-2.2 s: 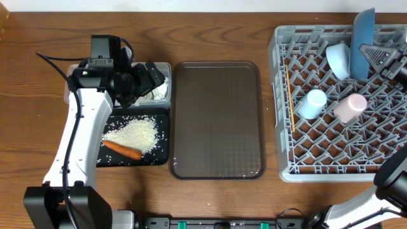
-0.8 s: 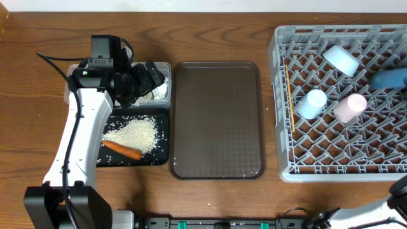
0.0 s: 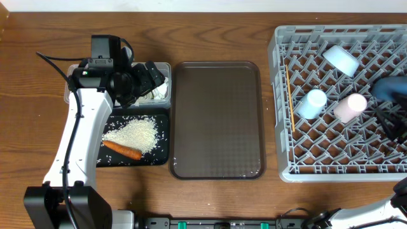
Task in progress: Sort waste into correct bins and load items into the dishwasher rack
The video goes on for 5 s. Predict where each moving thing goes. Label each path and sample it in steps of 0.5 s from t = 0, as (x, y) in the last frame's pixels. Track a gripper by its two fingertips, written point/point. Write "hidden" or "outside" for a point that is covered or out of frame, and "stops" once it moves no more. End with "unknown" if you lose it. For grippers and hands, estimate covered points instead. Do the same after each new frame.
dark blue plate: (401, 90) (396, 104) stops
robot's right gripper: (393, 94)/(378, 111) (402, 85)/(381, 103) (366, 57)/(380, 64) (322, 57)/(360, 60) (324, 57)/(363, 60) (325, 57)/(364, 60) (335, 56)/(379, 59) (376, 93)/outside (371, 137)/outside (344, 141)/(396, 141) (324, 132)/(367, 132)

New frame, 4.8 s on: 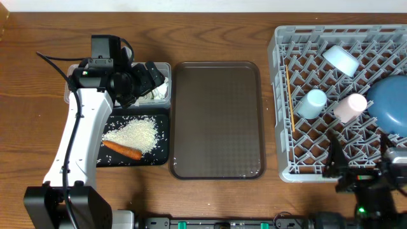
robot's left gripper: (139, 93)/(163, 77) (139, 93)/(163, 77) (139, 93)/(163, 77) (139, 93)/(163, 77) (139, 93)/(163, 77) (139, 93)/(163, 77) (139, 93)/(163, 77) (139, 93)/(163, 77) (125, 84)/(152, 70) (100, 121)/(132, 113) (116, 143)/(143, 137)
robot's right gripper: (333, 134)/(380, 135) (316, 126)/(353, 126) (311, 122)/(345, 123) (300, 126)/(335, 125) (295, 131)/(330, 129) stops

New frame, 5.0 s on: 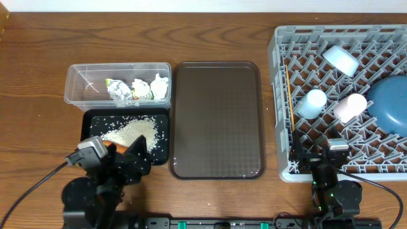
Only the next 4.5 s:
robot's left gripper: (116, 143)/(143, 137) (119, 126)/(146, 126) (122, 122)/(149, 125) (133, 130)/(160, 132) (131, 127)/(163, 135) (129, 127)/(161, 135) (125, 127)/(157, 134) stops

